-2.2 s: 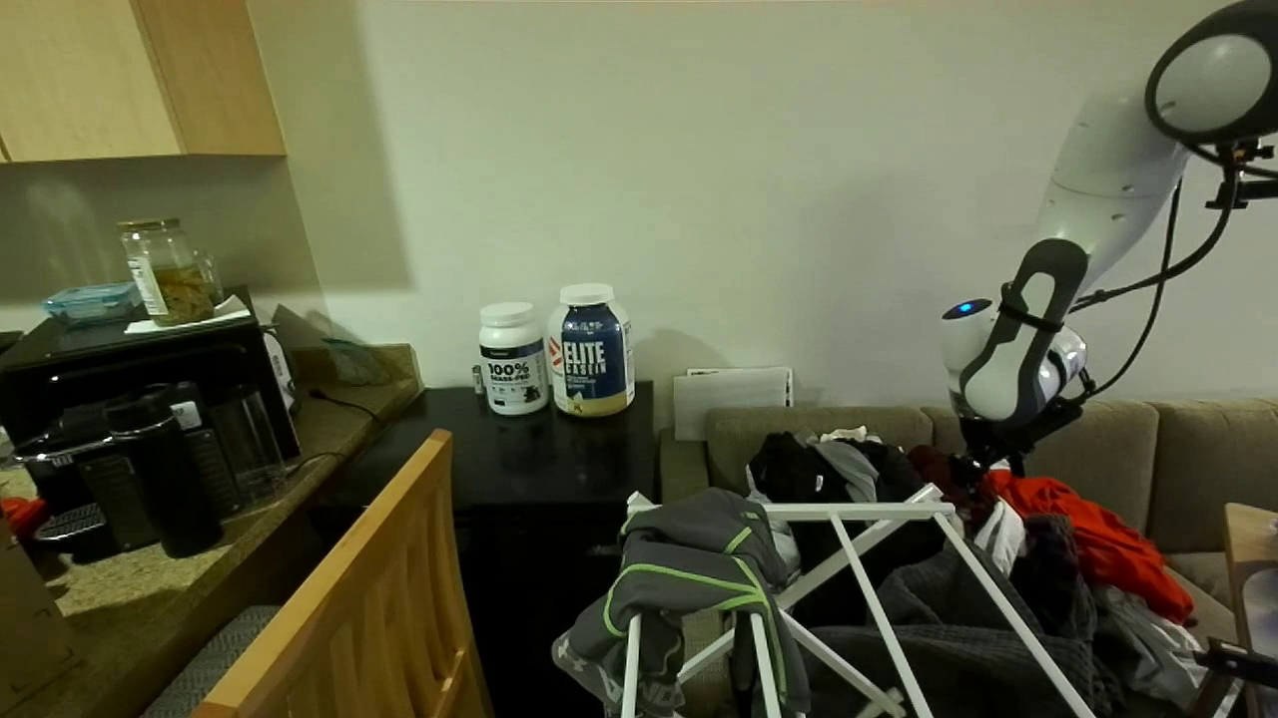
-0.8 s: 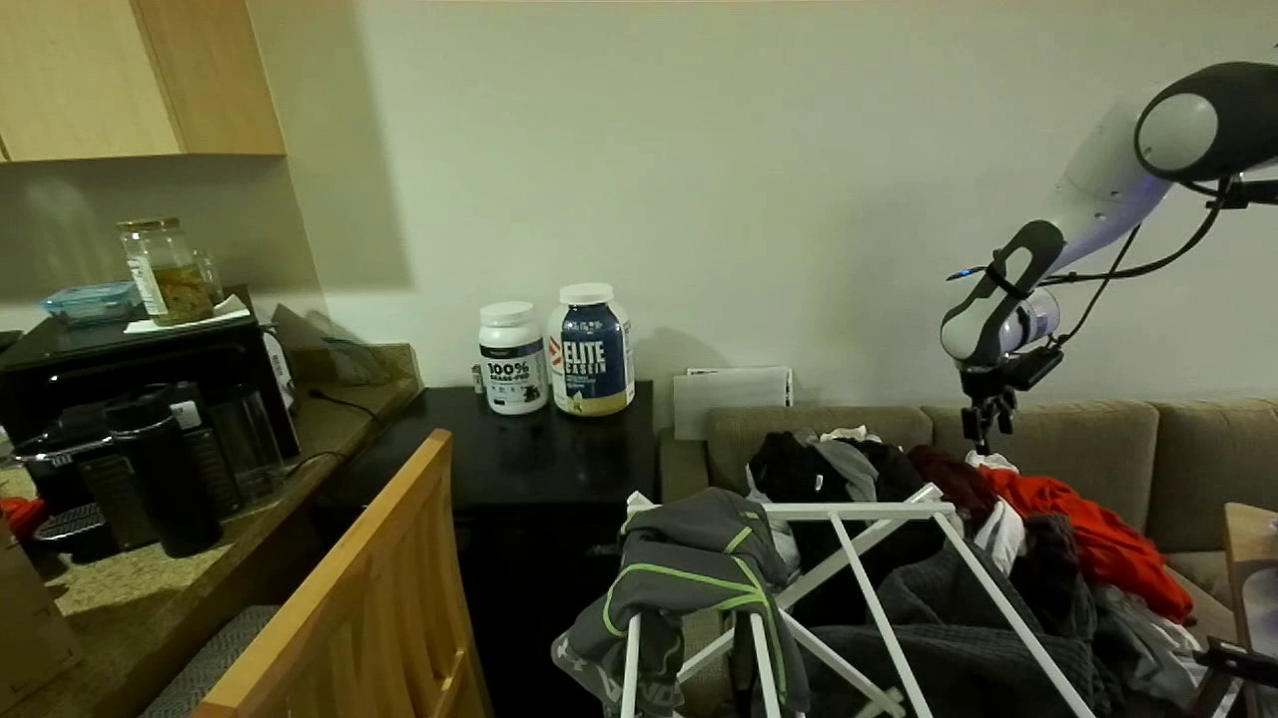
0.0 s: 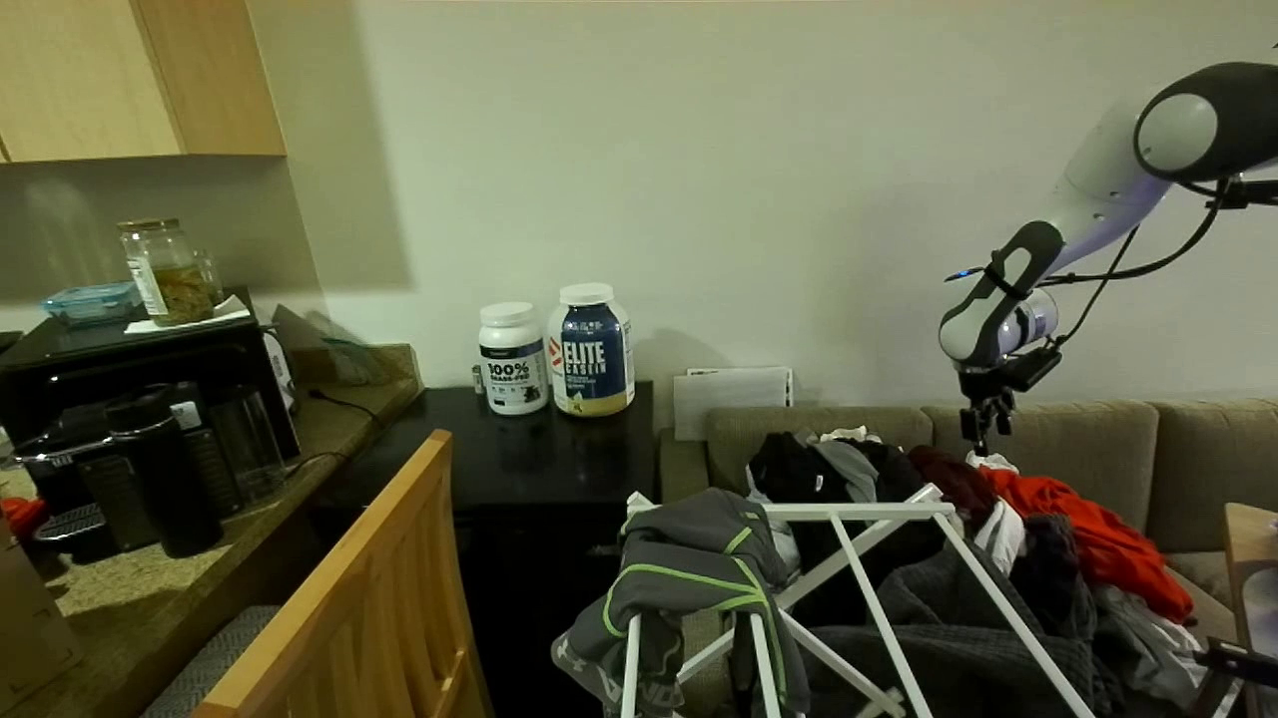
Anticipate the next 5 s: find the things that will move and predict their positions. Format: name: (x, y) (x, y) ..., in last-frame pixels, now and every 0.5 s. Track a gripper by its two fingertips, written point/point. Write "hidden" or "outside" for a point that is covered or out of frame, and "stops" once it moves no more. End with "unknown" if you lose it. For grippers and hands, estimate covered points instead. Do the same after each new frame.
gripper: (1005, 435)/(984, 455) (1003, 437)/(982, 458) (992, 461)/(974, 483) (993, 493)/(978, 517) (998, 527)/(980, 554) (995, 572)/(966, 598) (961, 588)/(926, 613) (925, 586)/(887, 607) (905, 595)/(870, 611) (896, 606)/(880, 613) (902, 613)/(897, 615)

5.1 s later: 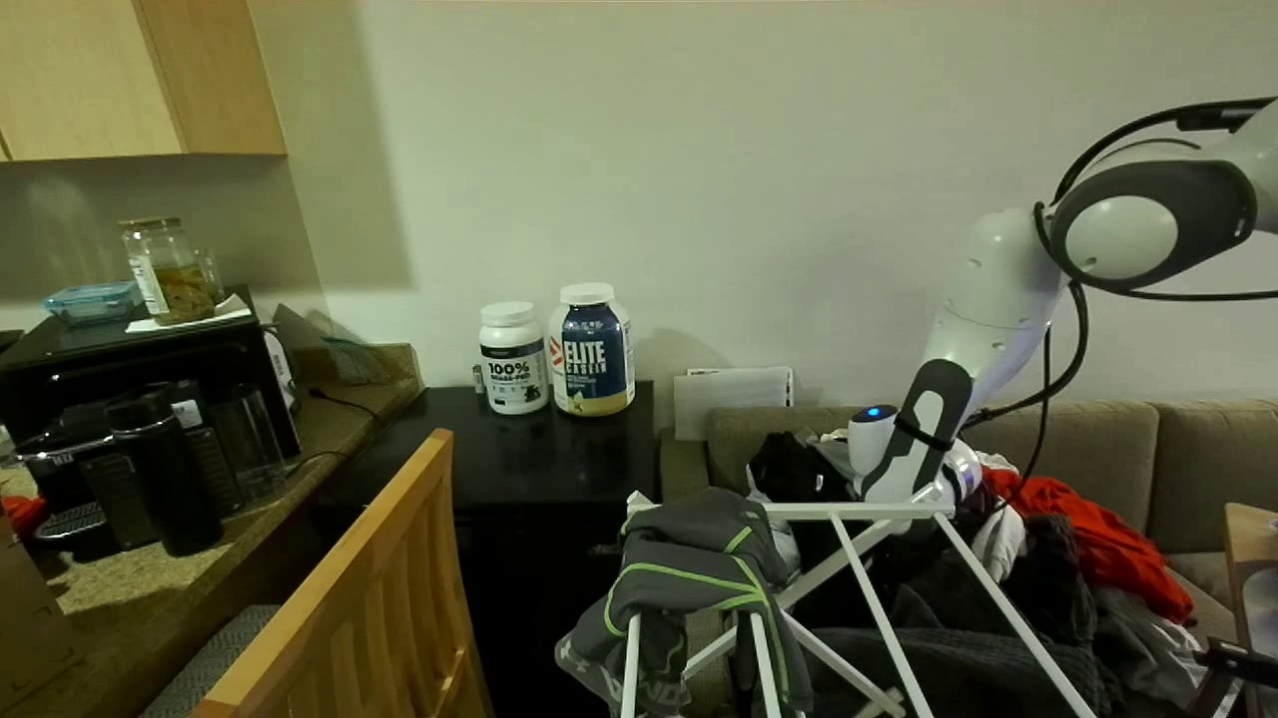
dark grey towel: (952, 646) (947, 631) (940, 618) (934, 604) (927, 588) (921, 571) (924, 560) (927, 548) stops
gripper: (902, 601)/(898, 603) (899, 535)/(895, 537) (903, 504)/(899, 506) (896, 472)/(892, 473) (891, 431)/(887, 432) (897, 387)/(894, 388) (903, 337)/(900, 338) (910, 303)/(908, 303) stops

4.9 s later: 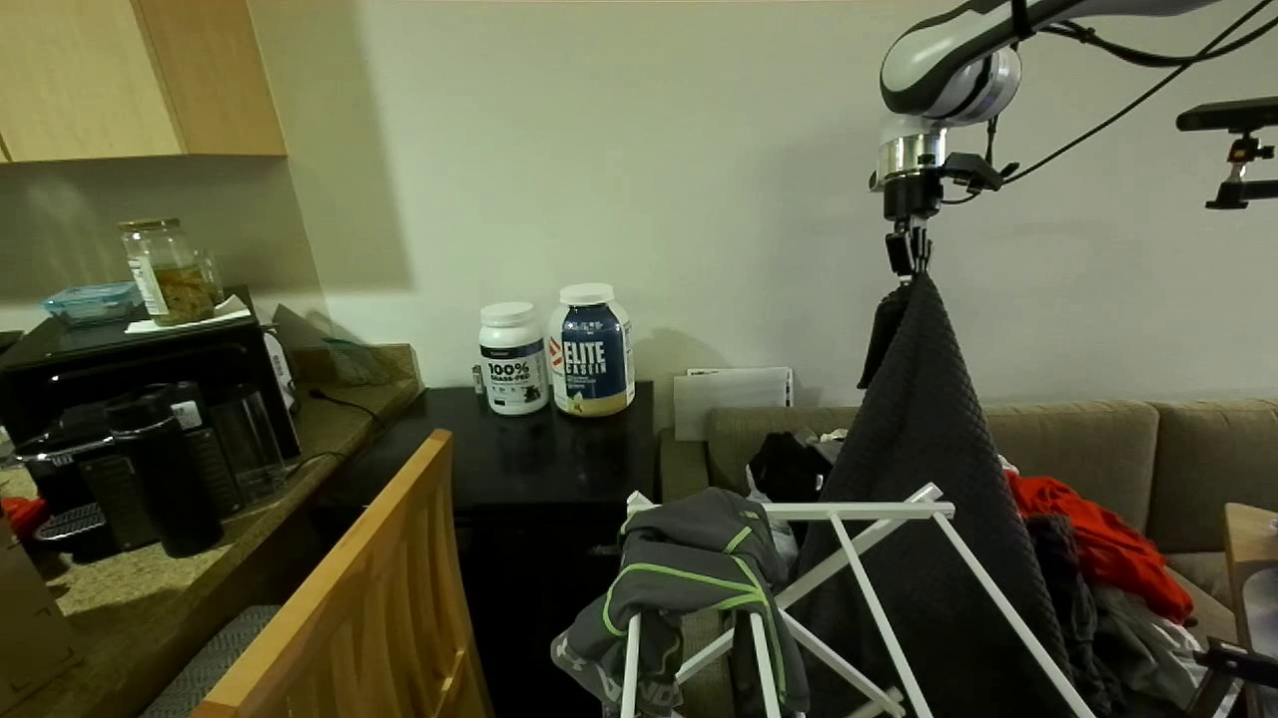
dark grey towel: (929, 544) (924, 541) (916, 522) (926, 490) (928, 459) (933, 414) (978, 400) (1037, 404) (1043, 391) (1015, 375) (979, 358)
gripper: (913, 303)/(911, 303) (902, 299)/(900, 299) (879, 259)/(877, 258) (910, 206)/(909, 204) (916, 166)/(916, 163) (963, 100)/(966, 94) (1098, 20)/(1109, 10) outside outside outside outside

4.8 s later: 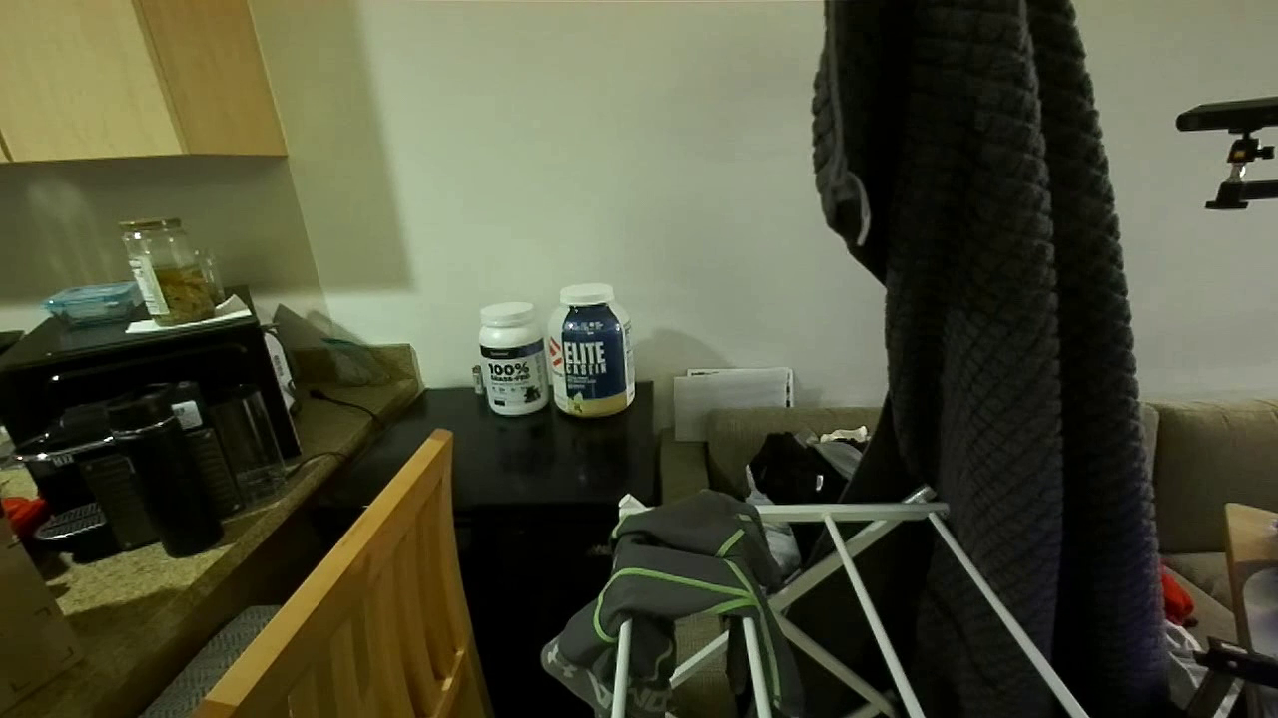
dark grey towel: (990, 365) (962, 348) (946, 345) (969, 358) (993, 356) (1017, 353) (1017, 347) (953, 332) (940, 349) (935, 357) (916, 382)
white drying rack: (831, 610) (818, 608) (803, 606) (808, 606) (816, 607) (825, 608) (832, 608) stops
gripper: outside outside outside outside outside outside outside outside (799, 6)/outside (798, 17)/(802, 7) (788, 71)/(788, 64)

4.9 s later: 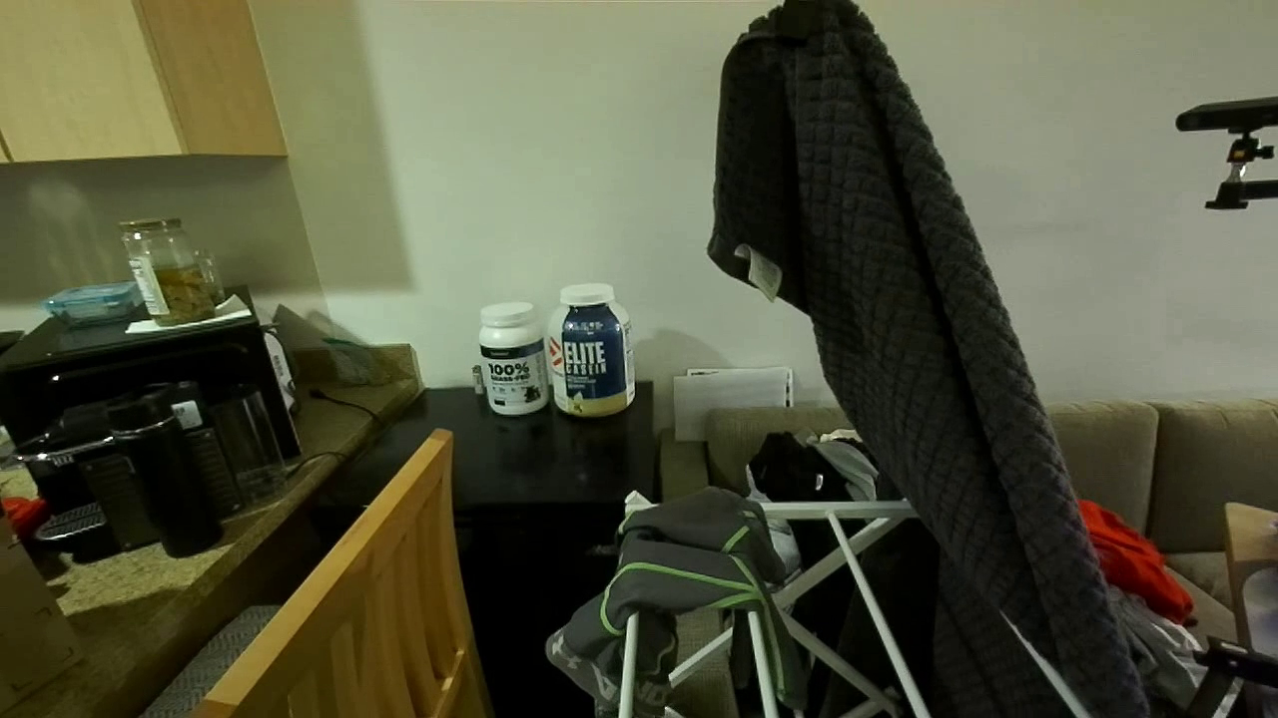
dark grey towel: (921, 373) (889, 444) (868, 461) (865, 463) (877, 467) (879, 464) (857, 457) (824, 468) (828, 488) (822, 495) (819, 498)
gripper: (790, 58)/(790, 50) (759, 171)/(757, 168) (714, 219)/(711, 217) (719, 218)/(716, 216) (769, 211)/(766, 209) (779, 209)/(777, 207) (764, 189)/(762, 187) (782, 220)/(782, 219) (777, 259)/(776, 259) (776, 270)/(774, 271) (774, 276)/(772, 277)

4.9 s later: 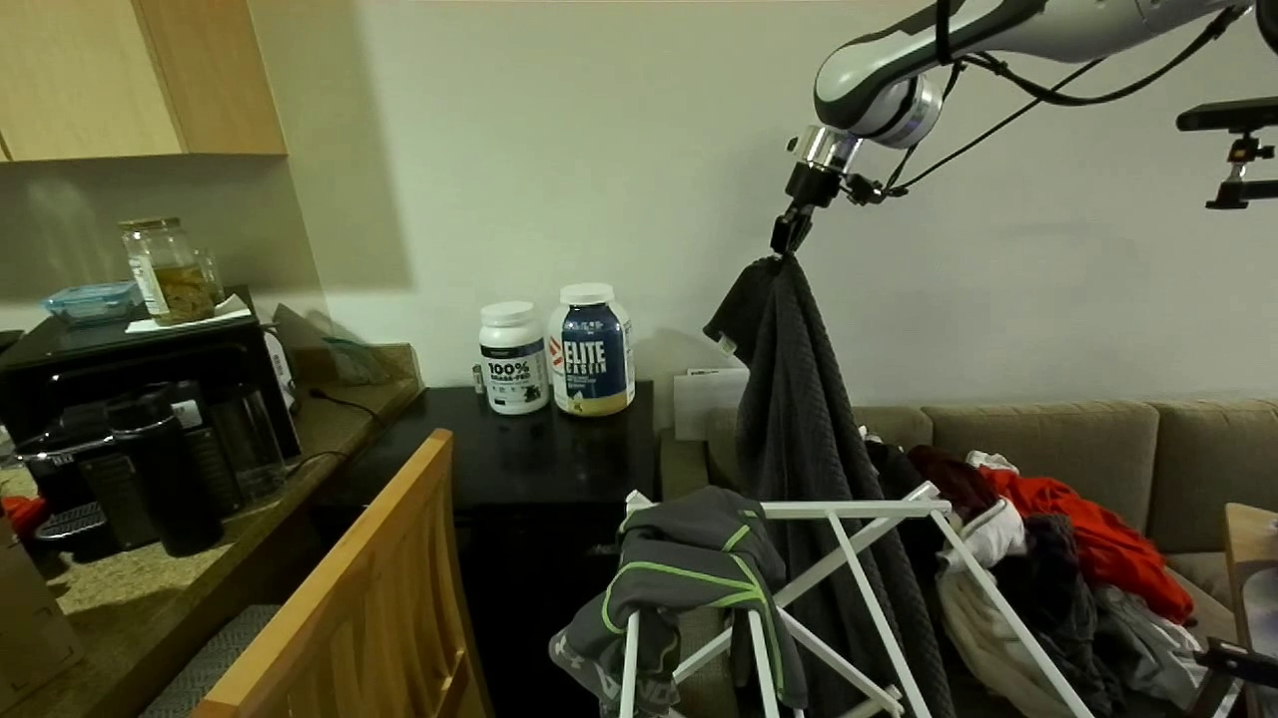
dark grey towel: (819, 497) (819, 500) (823, 517) (830, 542) (833, 556) stops
gripper: (774, 274)/(772, 275) (775, 281)/(773, 281) (796, 286)/(794, 287) (817, 277)/(813, 279) (825, 274)/(813, 278) (825, 274)/(813, 278) (825, 274)/(813, 278) (825, 274)/(813, 278) (801, 295)/(783, 302) (764, 339)/(739, 350) (759, 354)/(734, 367)

